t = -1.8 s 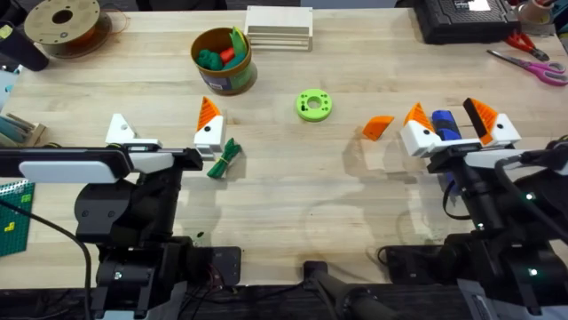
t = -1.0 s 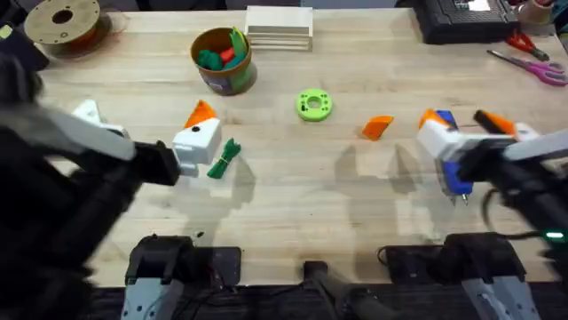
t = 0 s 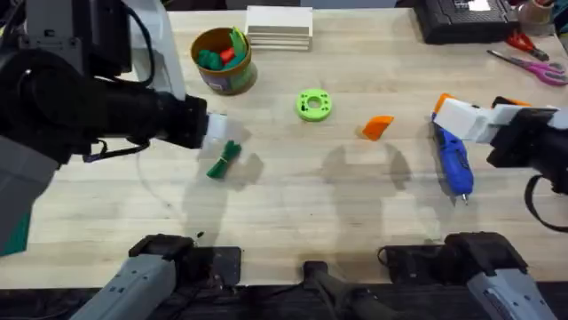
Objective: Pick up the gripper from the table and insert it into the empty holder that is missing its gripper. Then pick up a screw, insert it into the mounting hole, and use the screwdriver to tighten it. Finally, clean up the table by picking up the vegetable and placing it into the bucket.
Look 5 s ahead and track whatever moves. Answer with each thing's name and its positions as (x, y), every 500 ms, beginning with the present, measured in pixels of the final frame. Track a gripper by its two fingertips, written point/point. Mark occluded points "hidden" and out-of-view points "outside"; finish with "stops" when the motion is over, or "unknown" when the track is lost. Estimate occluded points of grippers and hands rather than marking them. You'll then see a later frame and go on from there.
orange gripper finger: (377, 127) (377, 127) (377, 127) (377, 127) (377, 127) (377, 127) (377, 127) (377, 127) (377, 127) (377, 127) (365, 113)
left gripper: (170, 116)/(222, 136) (213, 43)/(296, 83) (220, 7)/(311, 39) (204, 59)/(304, 127) (225, 105)/(301, 156) (230, 115)/(301, 162) stops
right gripper: (443, 94)/(496, 98) (443, 94)/(496, 98) (443, 94)/(496, 98) (443, 94)/(496, 98) (443, 94)/(496, 98) (442, 96)/(495, 100) (440, 99)/(493, 103) (398, 115)/(443, 113) (369, 130)/(402, 120) (371, 134)/(390, 122) (363, 116)/(373, 112)

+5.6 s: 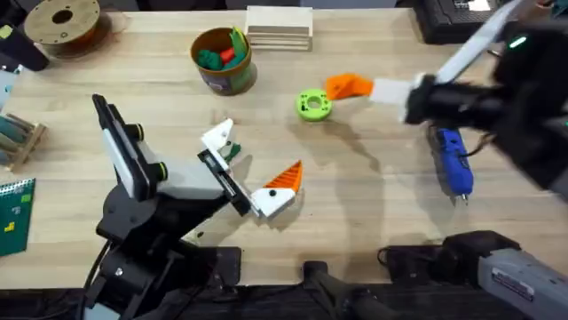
orange gripper finger: (343, 86) (291, 120) (258, 130) (247, 129) (243, 131) (238, 130) (233, 129) (233, 128) (239, 130) stops
left gripper: (231, 119)/(301, 160) (231, 119)/(301, 160) (231, 119)/(301, 160) (230, 119)/(300, 159) (229, 119)/(299, 158) (225, 117)/(296, 154) (220, 117)/(292, 149) (220, 117)/(292, 149) (226, 118)/(296, 156) stops
right gripper: (345, 85)/(351, 91) (295, 115)/(302, 125) (263, 122)/(271, 135) (250, 120)/(258, 134) (241, 123)/(251, 137) (233, 121)/(244, 136) (228, 119)/(239, 134) (227, 118)/(238, 134) (232, 121)/(244, 135) stops

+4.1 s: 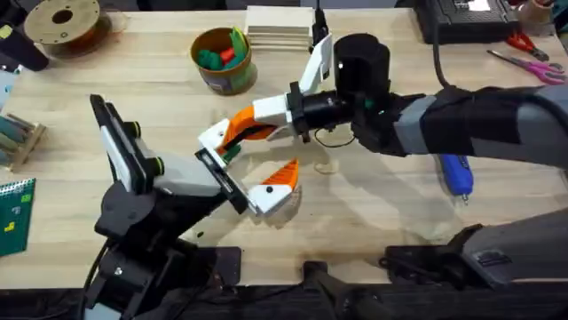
orange gripper finger: (240, 130) (241, 130) (241, 131) (247, 135) (249, 137) (257, 145) stops
left gripper: (227, 118)/(297, 157) (228, 119)/(298, 158) (229, 119)/(298, 159) (271, 127)/(303, 169) (274, 130)/(305, 173) (283, 139)/(310, 187) (287, 143)/(312, 192) stops
right gripper: (233, 122)/(245, 135) (234, 122)/(245, 136) (234, 123)/(246, 136) (239, 124)/(254, 139) (241, 124)/(257, 144) (257, 95)/(270, 114) (273, 92)/(287, 104) (289, 106)/(306, 106) (297, 111)/(310, 105) (301, 110)/(308, 105) (302, 106)/(307, 102)

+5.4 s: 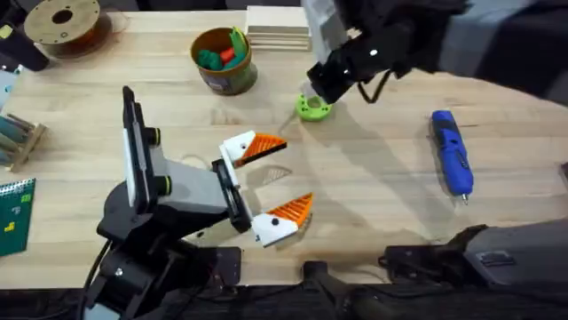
orange gripper finger: (260, 148) (260, 148) (260, 148) (260, 148) (260, 148) (260, 148) (260, 148) (260, 148) (260, 148) (262, 149) (275, 170)
small black screw: hidden hidden hidden hidden hidden hidden hidden hidden (243, 146) (244, 148) (254, 170)
left gripper: (287, 143)/(312, 192) (287, 143)/(312, 192) (287, 143)/(312, 192) (287, 143)/(312, 192) (287, 143)/(312, 192) (287, 143)/(312, 192) (287, 143)/(312, 192) (287, 143)/(312, 192) (287, 143)/(312, 192) (288, 147)/(311, 190) (298, 165)/(299, 168)
right gripper: (302, 92)/(306, 89) (295, 89)/(299, 86) (262, 123)/(267, 120) (242, 144)/(247, 141) (240, 145)/(245, 143) (240, 146)/(245, 143) (238, 148)/(249, 141) (257, 141)/(279, 125) (290, 127)/(324, 101) (340, 177)/(364, 145) (337, 181)/(361, 149)

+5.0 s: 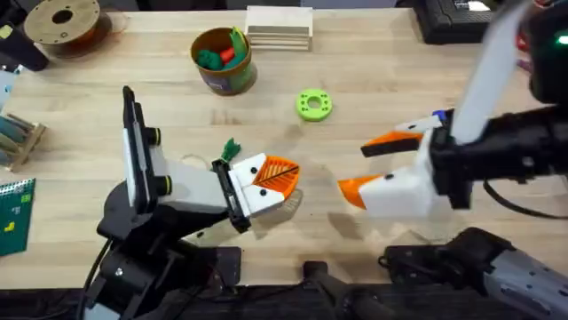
blue electric screwdriver: (453, 155) (453, 155) (453, 155) (453, 155) (453, 155) (458, 149) (470, 134) (493, 77) (401, 38) (315, 49) (237, 71)
right gripper: (337, 181)/(361, 149) (373, 159)/(404, 139) (408, 138)/(447, 130) (422, 137)/(468, 135) (426, 140)/(465, 138) (435, 133)/(467, 132) (452, 113)/(476, 112) (490, 41)/(511, 39) (411, 5)/(428, 4) (311, 24)/(324, 14) (213, 54)/(224, 32)

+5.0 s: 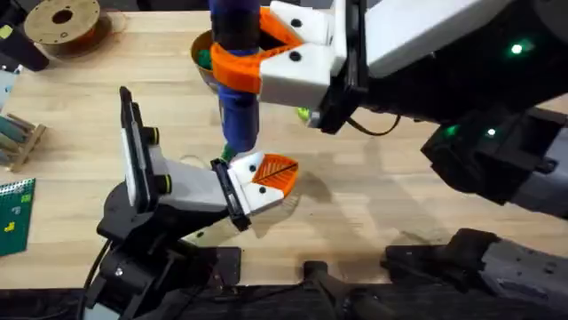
blue electric screwdriver: (237, 71) (237, 73) (239, 74) (242, 76) (244, 78) (245, 79) (244, 79) (244, 79) (252, 49) hidden hidden
right gripper: (213, 54)/(224, 32) (213, 54)/(224, 33) (216, 58)/(226, 38) (219, 63)/(228, 43) (222, 67)/(231, 48) (223, 69)/(232, 50) (222, 69)/(231, 51) (222, 69)/(231, 51) (233, 12)/(244, 0) (287, 43)/(298, 30) (341, 74)/(351, 60)

